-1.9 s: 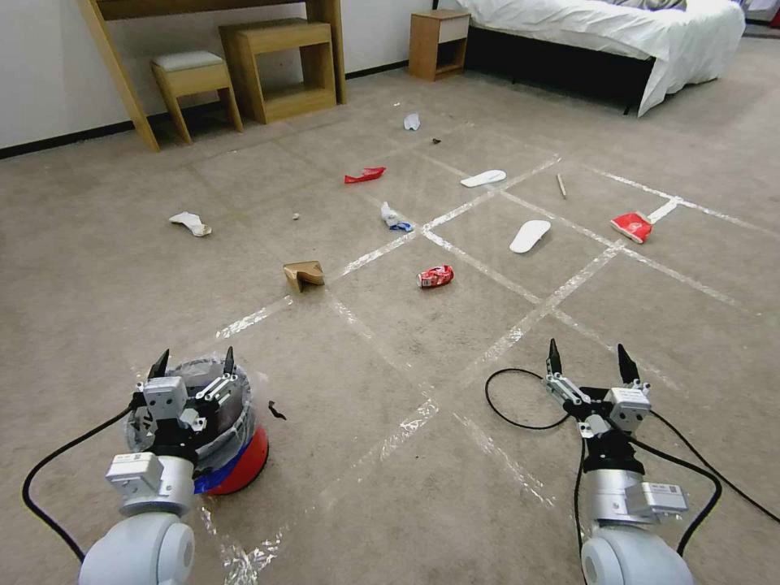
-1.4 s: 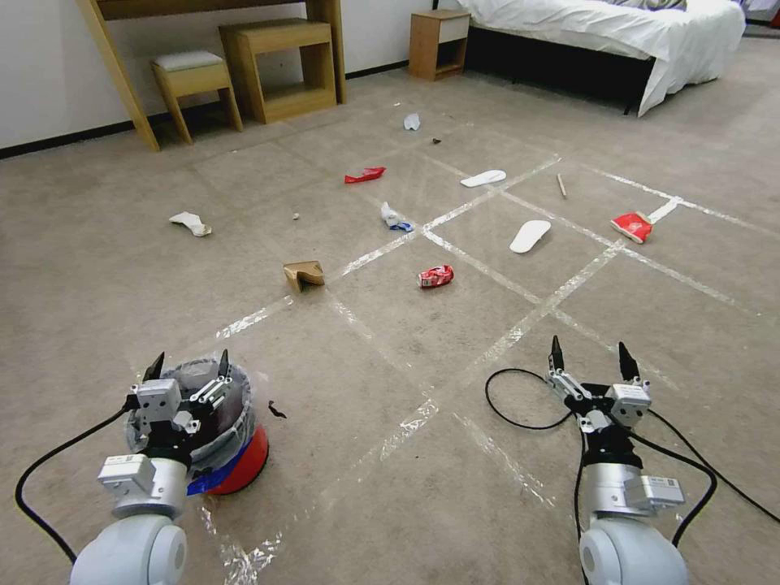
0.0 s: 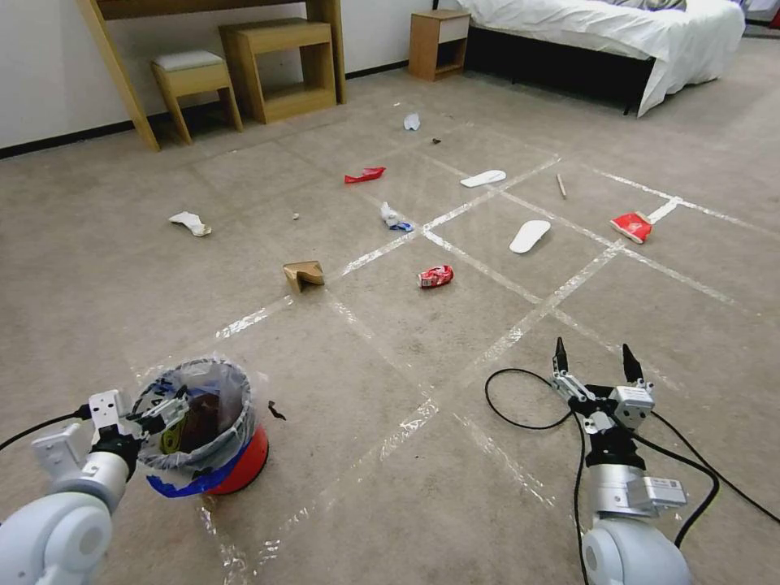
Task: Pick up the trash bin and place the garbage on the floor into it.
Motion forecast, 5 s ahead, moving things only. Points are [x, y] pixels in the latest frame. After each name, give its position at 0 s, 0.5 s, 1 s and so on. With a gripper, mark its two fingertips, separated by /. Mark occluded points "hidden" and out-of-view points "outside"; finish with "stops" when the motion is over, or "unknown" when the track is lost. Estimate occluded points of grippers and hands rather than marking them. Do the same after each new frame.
red trash bin with plastic liner: [200, 428] [200, 428] [200, 428] [199, 428] [198, 429] [200, 428] [200, 428] [200, 427] [195, 418] [182, 403] [170, 392]
robot's left gripper: [129, 403]/[187, 387] [92, 416]/[151, 401] [91, 433]/[147, 415] [100, 441]/[152, 422] [107, 440]/[156, 422] [126, 434]/[160, 421] [127, 436]/[161, 423] [144, 429]/[153, 426] [147, 412]/[148, 412] [127, 396]/[128, 395] [110, 386]/[111, 386]
robot's right gripper: [626, 348]/[560, 340] [626, 355]/[561, 346] [628, 359]/[563, 349] [635, 361]/[569, 351] [632, 364]/[567, 353] [633, 363]/[568, 352] [627, 366]/[563, 355] [623, 364]/[560, 353] [623, 363]/[561, 353] [635, 358]/[570, 349] [653, 348]/[586, 340]

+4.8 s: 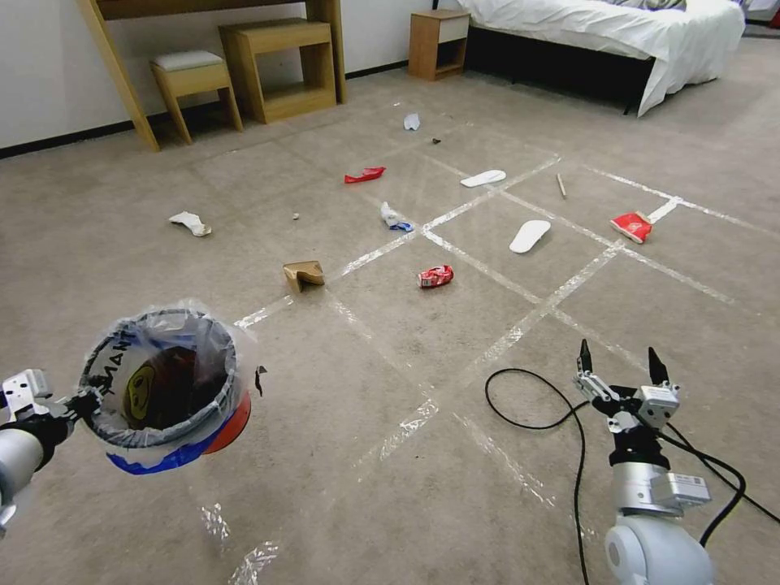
red trash bin with plastic liner: [167, 390] [174, 395] [176, 395] [178, 396] [179, 397] [178, 398] [179, 400] [178, 403] [173, 404] stops
crushed red soda can: [435, 277] [435, 277] [438, 299] [440, 321] [444, 349] [449, 381] [452, 403] [454, 413] [455, 416] stops
crumpled white and blue wrapper: [395, 218] [395, 218] [394, 234] [394, 250] [394, 268] [396, 288] [397, 302] [397, 309] stops
robot's left gripper: [108, 385]/[109, 384] [116, 390]/[117, 390] [120, 390]/[121, 390] [120, 392]/[121, 392] [122, 395]/[123, 394] [118, 395]/[119, 394] [118, 397]/[119, 397] [121, 399]/[122, 398] [122, 399]/[123, 398] [116, 403]/[116, 402] [105, 404]/[105, 403]
robot's right gripper: [651, 352]/[585, 343] [651, 349]/[584, 341] [652, 349]/[585, 342] [653, 350]/[586, 342] [652, 352]/[584, 345] [650, 355]/[582, 348] [649, 356]/[581, 349] [645, 356]/[579, 348] [641, 355]/[577, 348] [640, 354]/[575, 347] [632, 357]/[570, 348]

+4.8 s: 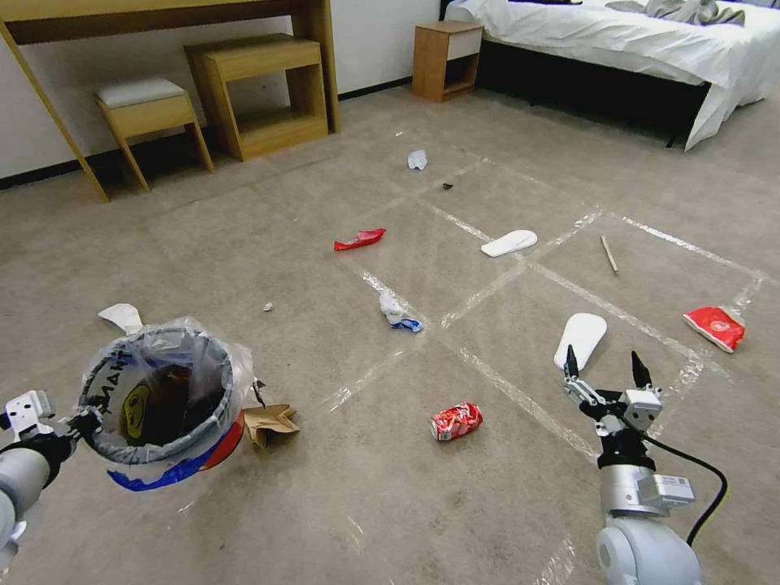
red trash bin with plastic liner: [165, 406] [171, 406] [174, 407] [172, 408] [173, 408] [179, 407] [184, 404] stops
crushed red soda can: [456, 422] [456, 422] [456, 422] [456, 422] [456, 422] [454, 422] [451, 422] [451, 421] [453, 423] [457, 429] [489, 355]
robot's left gripper: [105, 404]/[106, 404] [115, 400]/[116, 399] [116, 408]/[116, 408] [118, 408]/[118, 408] [117, 408]/[118, 408] [125, 407]/[125, 407] [128, 405]/[129, 405] [130, 406]/[131, 406] stops
robot's right gripper: [635, 355]/[571, 348] [611, 391]/[563, 366] [511, 449]/[480, 414] [477, 444]/[450, 411] [469, 440]/[443, 409] [462, 435]/[436, 406] [458, 433]/[434, 408] [455, 437]/[433, 415] [450, 436]/[439, 425] [448, 434]/[445, 432] [474, 354]/[472, 351]

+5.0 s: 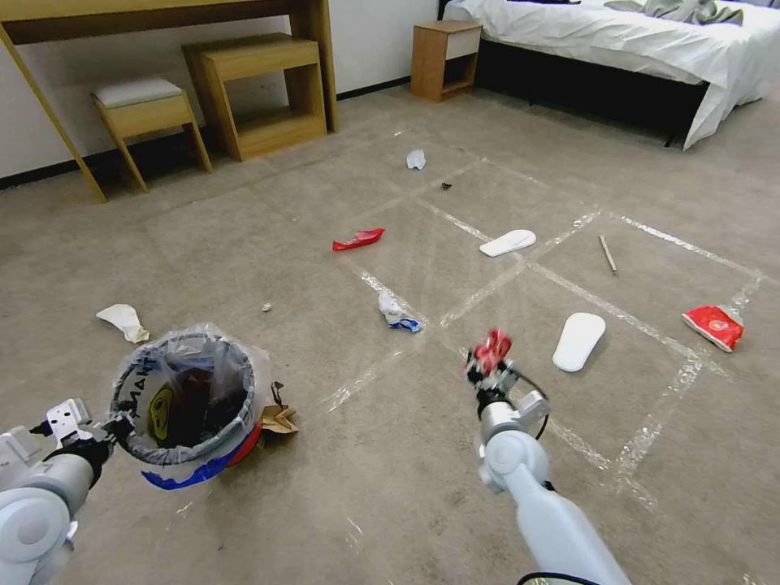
red trash bin with plastic liner: [189, 406] [193, 404] [213, 404] [236, 407] [245, 406] stops
crushed red soda can: [489, 355] [472, 296] [439, 254] [355, 260] [282, 295] [235, 332] [204, 356] [211, 354] [230, 349] [228, 368] [258, 419]
robot's left gripper: [134, 409]/[134, 408] [138, 407]/[139, 406] [155, 404]/[156, 403] [185, 400]/[186, 399] [192, 397]/[193, 396] [195, 393]/[196, 393] stops
robot's right gripper: [474, 354]/[472, 351] [470, 269]/[468, 269] [414, 261]/[411, 263] [332, 258]/[329, 260] [239, 310]/[235, 313] [203, 353]/[199, 356] [185, 366]/[181, 370] [192, 364]/[188, 368] [216, 355]/[212, 359] [222, 361]/[211, 373] [223, 356]/[190, 394]

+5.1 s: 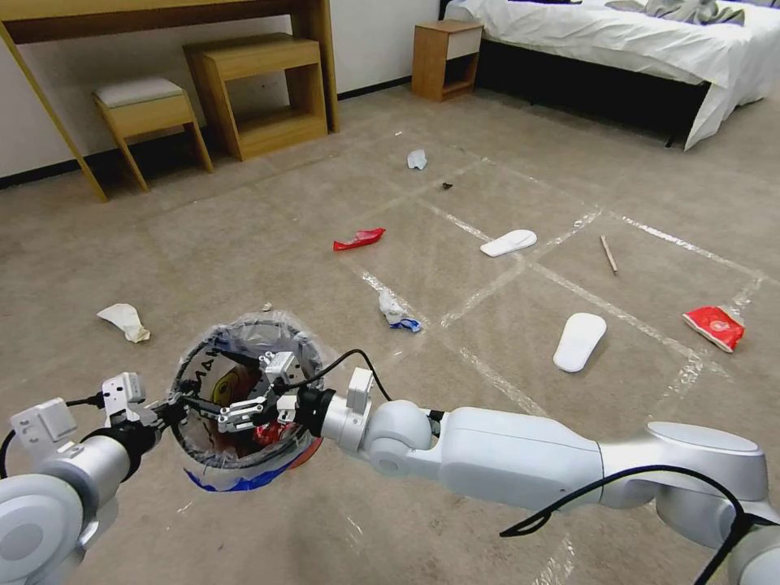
red trash bin with plastic liner: [246, 403] [247, 402] [244, 401] [237, 397] [221, 389] [207, 389] [200, 392] [193, 395] [190, 395] stops
crushed red soda can: [267, 429] [273, 428] [269, 427] [263, 423] [247, 416] [234, 416] [228, 419] [222, 421] [220, 421] stops
crumpled white and blue wrapper: [399, 313] [399, 313] [399, 313] [399, 313] [399, 313] [399, 314] [399, 318] [399, 323] [399, 335] [400, 346] [400, 365]
robot's left gripper: [197, 389]/[198, 389] [195, 391]/[196, 391] [193, 392]/[194, 392] [185, 390]/[186, 390] [165, 383]/[166, 383] [148, 385]/[149, 384] [139, 390]/[140, 389] [137, 395]/[137, 394] [136, 394]/[137, 393] [129, 394]/[129, 394] [130, 398]/[131, 398]
robot's right gripper: [227, 354]/[188, 399] [237, 329]/[194, 373] [233, 192]/[174, 228] [461, 99]/[416, 98] [705, 141]/[640, 137] [677, 282]/[609, 276] [617, 335]/[558, 331] [610, 332]/[551, 329] [603, 332]/[546, 329] [593, 331]/[540, 328] [592, 333]/[539, 331]

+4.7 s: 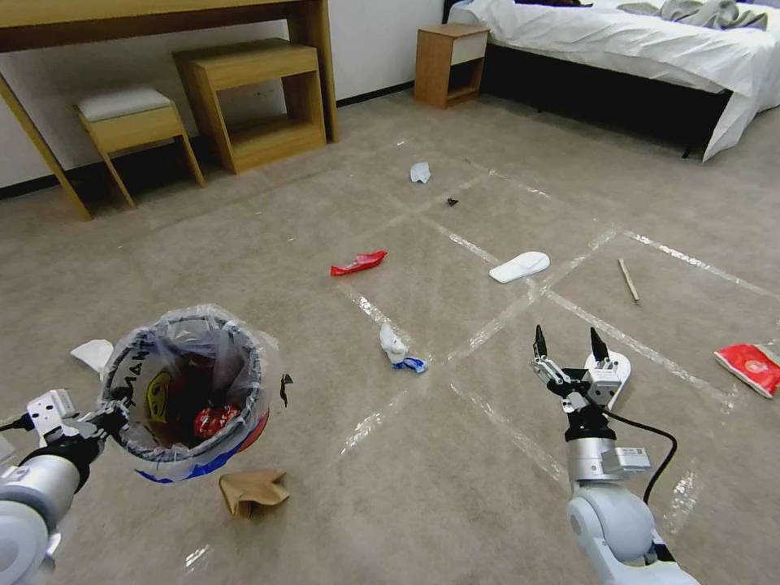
red trash bin with plastic liner: [186, 395] [186, 396] [185, 398] [185, 399] [189, 401] [184, 406] [172, 415] [166, 420] stops
crushed red soda can: [216, 422] [215, 423] [214, 424] [214, 426] [217, 427] [211, 433] [200, 441] [197, 445] stops
crumpled white and blue wrapper: [400, 351] [400, 374] [401, 397] [401, 416] stops
robot's left gripper: [129, 395]/[130, 395] [129, 399]/[130, 398] [129, 400]/[130, 399] [128, 401]/[129, 400] [134, 401]/[135, 401] [127, 408]/[128, 407] [115, 417]/[116, 417] [108, 424]/[108, 423] [109, 420]/[110, 420] [104, 422]/[105, 421] [103, 426]/[104, 426]
robot's right gripper: [592, 331]/[540, 329] [591, 333]/[538, 331] [590, 330]/[537, 328] [583, 334]/[528, 332] [543, 336]/[497, 332] [482, 418]/[438, 419] [443, 424]/[402, 430] [421, 417]/[384, 431] [417, 415]/[382, 432] [412, 408]/[378, 425] [401, 408]/[380, 419]

